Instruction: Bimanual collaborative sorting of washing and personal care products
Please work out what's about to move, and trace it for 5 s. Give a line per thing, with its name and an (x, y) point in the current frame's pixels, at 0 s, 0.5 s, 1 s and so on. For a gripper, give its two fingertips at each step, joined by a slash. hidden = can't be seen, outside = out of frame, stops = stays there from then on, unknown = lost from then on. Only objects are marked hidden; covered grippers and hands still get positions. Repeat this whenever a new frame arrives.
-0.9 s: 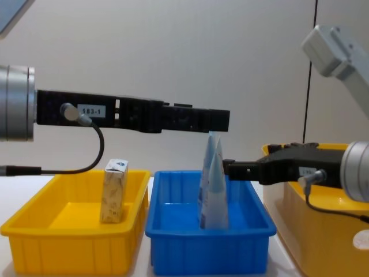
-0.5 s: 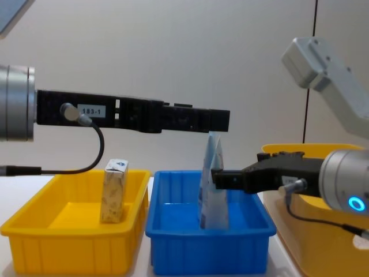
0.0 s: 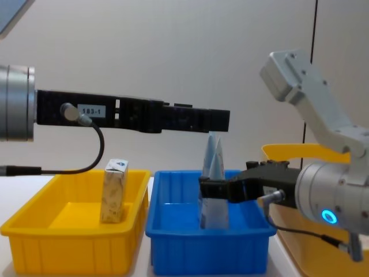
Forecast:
light blue cleanser tube: (215, 194) (215, 194) (215, 194) (215, 194) (215, 194) (215, 194) (216, 194) (219, 192) (222, 192) (222, 192) (224, 178)
right gripper: (201, 184)/(247, 167) (197, 185)/(245, 168) (194, 185)/(242, 168) (192, 184)/(239, 168) (189, 182)/(235, 166) (191, 177)/(236, 161) (195, 172)/(233, 158) (206, 167)/(227, 160) (213, 164)/(220, 162) (213, 164)/(220, 162) (215, 147)/(222, 144)

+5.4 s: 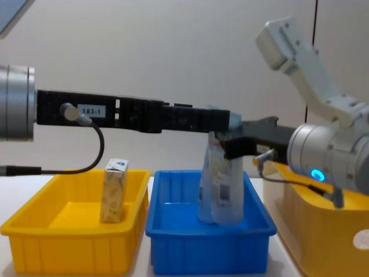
light blue cleanser tube: (226, 166) (248, 120) (274, 74) (308, 82) (340, 106) (362, 198) (368, 223) (367, 222) stops
right gripper: (217, 132)/(224, 130) (241, 86)/(248, 84) (269, 40)/(276, 39) (303, 48)/(309, 47) (330, 59)/(339, 57) (333, 80)/(356, 71) (324, 84)/(356, 71) (314, 85)/(352, 69) (302, 84)/(344, 67) (288, 82)/(327, 65) (277, 88)/(316, 69)

